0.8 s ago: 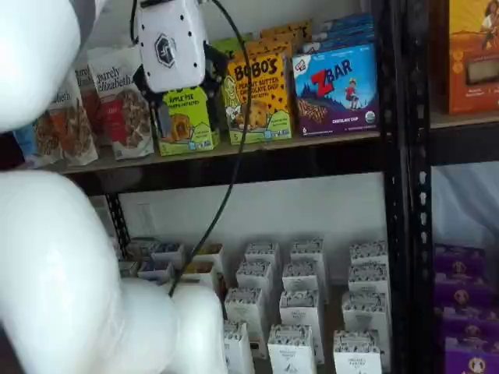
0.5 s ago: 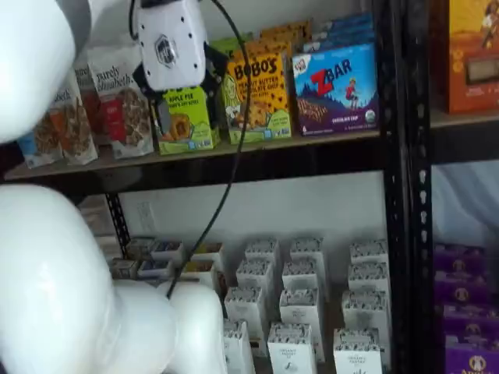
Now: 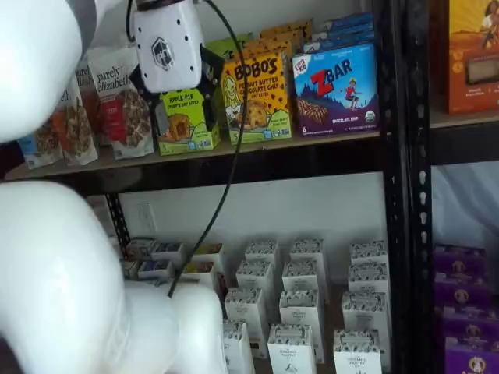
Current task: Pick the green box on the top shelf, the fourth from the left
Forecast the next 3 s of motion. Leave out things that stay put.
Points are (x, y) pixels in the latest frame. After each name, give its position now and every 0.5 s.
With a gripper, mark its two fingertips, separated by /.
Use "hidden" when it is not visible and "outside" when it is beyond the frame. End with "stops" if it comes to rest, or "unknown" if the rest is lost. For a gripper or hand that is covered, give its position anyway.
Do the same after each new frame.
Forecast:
white gripper with black fingers: (162, 134)/(211, 130) (158, 126)/(204, 122) (158, 121)/(202, 117) (161, 113)/(203, 111) (164, 101)/(205, 99) (163, 92)/(203, 89) (161, 87)/(201, 83)

